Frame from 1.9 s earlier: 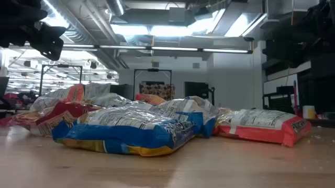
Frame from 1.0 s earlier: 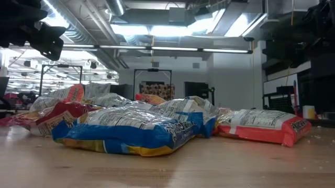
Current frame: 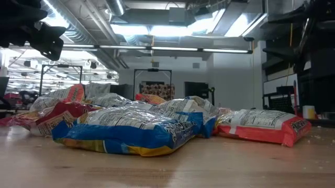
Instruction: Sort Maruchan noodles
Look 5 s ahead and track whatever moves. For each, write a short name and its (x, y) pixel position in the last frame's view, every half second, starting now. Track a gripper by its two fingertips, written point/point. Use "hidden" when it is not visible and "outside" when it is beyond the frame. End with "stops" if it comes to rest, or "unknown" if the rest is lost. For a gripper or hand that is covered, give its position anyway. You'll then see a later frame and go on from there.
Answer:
dark red noodle packet: (236, 118) (236, 118) (236, 118) (236, 118) (236, 118) (236, 118) (236, 118) (236, 118) (234, 113) (219, 91) (205, 69)
robot's left gripper: (65, 31)/(50, 18) outside outside outside outside outside outside outside stops
robot's right gripper: (267, 23)/(262, 50) (264, 30)/(263, 56) (271, 8)/(265, 37) outside/(263, 17) (269, 83)/(275, 82) (247, 104)/(252, 101) (253, 125)/(258, 123) (253, 128)/(257, 126) (258, 125)/(258, 125) (241, 87)/(241, 87) (214, 48)/(214, 48)

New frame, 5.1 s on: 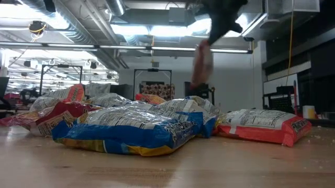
dark red noodle packet: (202, 65) (169, 81) (169, 98) hidden hidden hidden hidden hidden hidden hidden hidden
blue noodle packet: (198, 111) (198, 111) (198, 111) (198, 111) (198, 111) (198, 111) (199, 101) (200, 85) (202, 63) (255, 0) hidden
robot's right gripper: (206, 45)/(206, 45) (172, 65)/(172, 65) (170, 84)/(170, 84) (192, 91)/(197, 90) (175, 67)/(180, 73) (184, 79)/(192, 83) (184, 111)/(202, 109) (197, 110)/(197, 110) (194, 56)/(194, 56) outside outside

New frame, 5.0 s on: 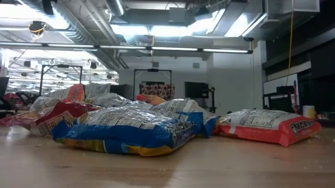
pink noodle packet: (267, 127) (267, 127) (267, 127) (267, 127) (269, 126) (272, 125) (274, 123) (233, 91) (181, 50) (84, 15) hidden
robot's right gripper: outside outside outside outside/(257, 9) (248, 73)/(259, 83) (262, 119)/(271, 120) (275, 136)/(283, 128) (257, 113)/(257, 113) (176, 38)/(176, 38) outside outside

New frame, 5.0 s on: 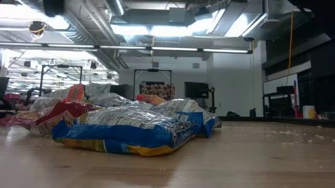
dark red noodle packet: (53, 119) (53, 119) (53, 119) (53, 119) (53, 119) (55, 117) (64, 114) (85, 96) (134, 56) (172, 74) (181, 89)
robot's right gripper: outside outside outside outside/(36, 10) (70, 64)/(85, 68) (56, 118)/(73, 109) (86, 125)/(91, 119) (83, 79)/(84, 79) (136, 38)/(136, 38) (171, 55)/(171, 55) (179, 77)/(179, 77)

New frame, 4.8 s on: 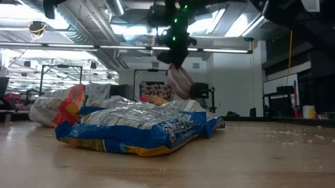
dark red noodle packet: (181, 83) (182, 100) (179, 104) (180, 105) hidden hidden hidden hidden hidden hidden hidden
pink noodle packet: (155, 105) (155, 105) (155, 105) (155, 105) (155, 105) (155, 105) (156, 105) (156, 105) (157, 106) (157, 108) (125, 70)
robot's left gripper: outside outside outside (83, 1)/outside stops
robot's right gripper: (178, 68)/(178, 68) (174, 93)/(174, 93) (164, 105)/(166, 104) (173, 94)/(179, 90) (179, 109)/(186, 106) (174, 84)/(180, 83) (145, 72)/(149, 74) (144, 97)/(156, 90) (149, 108)/(161, 104) (154, 104)/(155, 104) (120, 44)/(120, 44)

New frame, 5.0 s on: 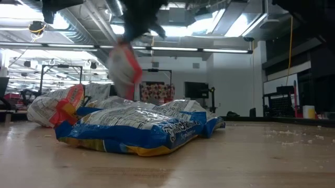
pink noodle packet: (125, 70) (35, 10) hidden hidden hidden hidden hidden hidden hidden hidden hidden
robot's right gripper: (120, 44)/(120, 44) outside outside outside outside outside outside (41, 35)/(61, 38) (46, 112)/(68, 96) (65, 115)/(75, 107) (67, 107)/(67, 107)

